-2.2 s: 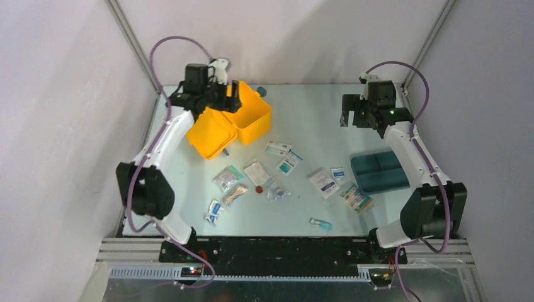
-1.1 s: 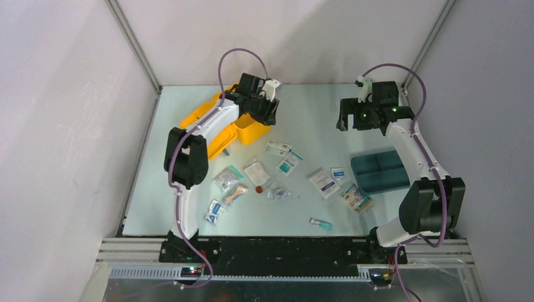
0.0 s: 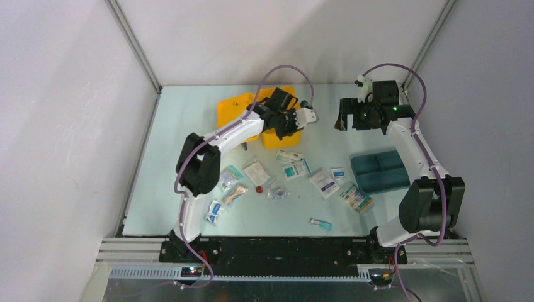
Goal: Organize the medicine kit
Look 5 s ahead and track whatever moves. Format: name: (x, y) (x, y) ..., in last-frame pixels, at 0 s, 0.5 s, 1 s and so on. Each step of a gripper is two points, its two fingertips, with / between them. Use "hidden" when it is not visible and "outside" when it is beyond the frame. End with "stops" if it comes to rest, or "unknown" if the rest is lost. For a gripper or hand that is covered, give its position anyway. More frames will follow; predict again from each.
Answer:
white pouch with dark blue label: (324, 184) (324, 184) (324, 184) (324, 184) (324, 184) (324, 184) (324, 184) (324, 184) (323, 184) (314, 163) (292, 108)
robot's left gripper: (291, 134)/(291, 134) (304, 136)/(304, 136) (298, 130)/(298, 130) (294, 129)/(294, 129) (301, 137)/(301, 137) (298, 137)/(298, 137) (289, 130)/(291, 138) (269, 86)/(282, 100) (246, 108)/(263, 119) (233, 108)/(250, 117) (213, 105)/(232, 111)
robot's right gripper: (336, 126)/(358, 125) (342, 133)/(364, 132) (342, 134)/(364, 133) (340, 137)/(361, 137) (337, 142)/(357, 143) (330, 155)/(349, 152) (325, 172)/(342, 166) (322, 183)/(333, 176) (325, 184)/(334, 178) (326, 174)/(326, 174) (302, 102)/(302, 102)

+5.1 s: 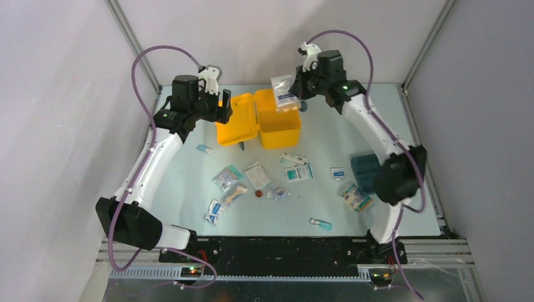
white pouch with dark blue label: (285, 93) (277, 103) (271, 112) (270, 116) stops
clear bag with teal strip: (228, 178) (228, 178) (228, 178) (228, 178) (228, 178) (228, 178) (228, 178) (228, 176) (230, 158) (236, 145) (245, 143)
robot's left gripper: (212, 106)/(231, 111) (204, 107)/(225, 111) (202, 108)/(222, 112) (203, 110)/(223, 113) (204, 111)/(223, 114) (211, 152)/(221, 156) (215, 172)/(229, 179) (221, 180)/(226, 183) (223, 167)/(223, 167) (238, 137)/(238, 137) (244, 141)/(244, 141)
robot's right gripper: (291, 91)/(291, 91) (278, 102)/(278, 102) (276, 112)/(276, 112) (273, 115)/(279, 114) (292, 94)/(302, 90) (314, 132)/(328, 123) (316, 131)/(331, 122) (318, 130)/(332, 120) (315, 130)/(329, 120) (282, 132)/(282, 111) (262, 133)/(255, 114)

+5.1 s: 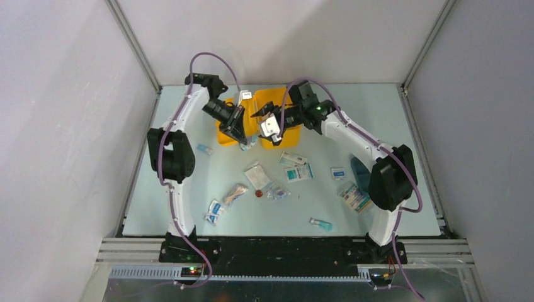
clear bag with teal strip: (248, 143) (252, 143) (253, 144) (263, 130) (278, 109) (282, 111) (283, 112) (282, 113) stops
robot's left gripper: (246, 144)/(247, 144) (251, 146)/(251, 146) (252, 146)/(254, 146) (238, 131)/(244, 129) (222, 119)/(231, 119) (223, 117)/(233, 118) (223, 118)/(233, 119) (225, 119)/(235, 120) (221, 115)/(233, 118) (201, 91)/(222, 102) (209, 98)/(234, 108)
robot's right gripper: (258, 135)/(251, 117) (266, 149)/(255, 135) (261, 152)/(258, 147) (270, 134)/(270, 134) (282, 100)/(283, 100) (279, 114)/(279, 114) (281, 112)/(283, 112) (278, 110)/(284, 109) (283, 97)/(291, 96) (306, 120)/(313, 111) (331, 182)/(342, 175)

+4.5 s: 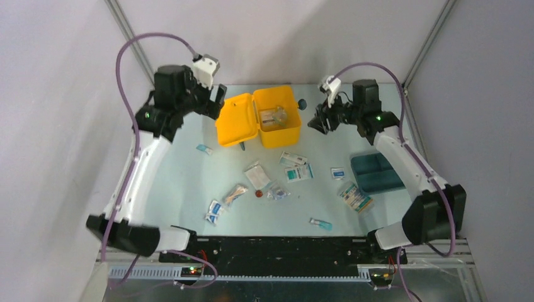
pack of cotton swabs: (356, 198) (356, 198) (356, 198) (357, 197) (346, 172) (306, 126) (267, 101) (272, 115) (274, 123) stops
robot's left gripper: (201, 90)/(224, 102) (209, 98)/(234, 108) (199, 105)/(224, 110) (194, 103)/(219, 107) (197, 103)/(221, 107) (202, 103)/(225, 109) (202, 112)/(223, 123) (200, 117)/(221, 129) (199, 118)/(220, 129) (202, 119)/(222, 130) (206, 121)/(226, 131)
robot's right gripper: (308, 123)/(315, 115) (333, 185)/(343, 178) (336, 194)/(345, 187) (339, 201)/(347, 194) (338, 178)/(338, 178) (301, 111)/(301, 111) (264, 90)/(264, 90) (268, 109)/(268, 109) (270, 124)/(270, 124) (272, 125)/(276, 124) (274, 103)/(281, 101)

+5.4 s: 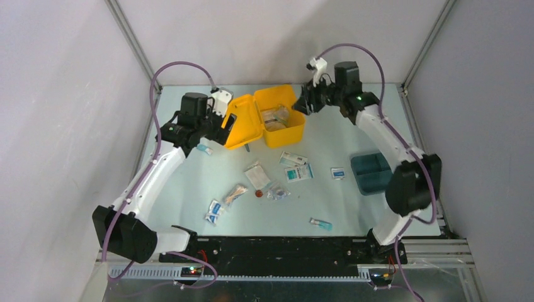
clear packet of white gauze: (257, 176) (257, 176) (257, 176) (257, 177) (258, 176) (262, 170) (269, 147) (277, 112) (279, 103) (278, 114) (279, 122)
robot's left gripper: (208, 122)/(228, 132) (210, 127)/(229, 137) (206, 143)/(226, 148) (197, 143)/(218, 145) (197, 143)/(218, 145) (191, 140)/(212, 142) (191, 138)/(212, 139) (191, 133)/(212, 134) stops
robot's right gripper: (292, 107)/(298, 101) (291, 159)/(291, 152) (276, 176)/(276, 169) (263, 178)/(265, 168) (261, 175)/(262, 174) (266, 164)/(266, 164) (275, 140)/(275, 140) (285, 105)/(285, 105) (288, 96)/(288, 96) (285, 112)/(285, 112) (285, 123)/(286, 122)

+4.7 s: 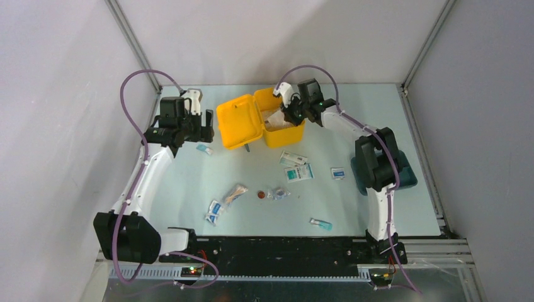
bag of tan bandages: (234, 194) (234, 194) (234, 194) (234, 194) (234, 194) (234, 194) (236, 191) (239, 175) (250, 122) (275, 104) (282, 115)
tape roll in clear wrapper: (278, 193) (278, 193) (278, 193) (280, 193) (284, 193) (288, 194) stops
robot's left gripper: (191, 131)/(212, 133) (191, 132)/(214, 133) (194, 137)/(215, 139) (193, 140)/(214, 143) (201, 157)/(220, 155) (211, 187)/(225, 181) (225, 197)/(237, 194) (239, 179)/(239, 179) (252, 112)/(252, 112) (279, 102)/(279, 102) (290, 117)/(292, 117)
robot's right gripper: (285, 119)/(285, 119) (283, 125)/(287, 120) (284, 114)/(291, 106) (276, 160)/(276, 148) (265, 190)/(261, 180) (270, 201)/(265, 190) (285, 200)/(279, 188) (286, 178)/(285, 164) (304, 128)/(313, 118) (319, 119)/(331, 113) (324, 120)/(336, 115)

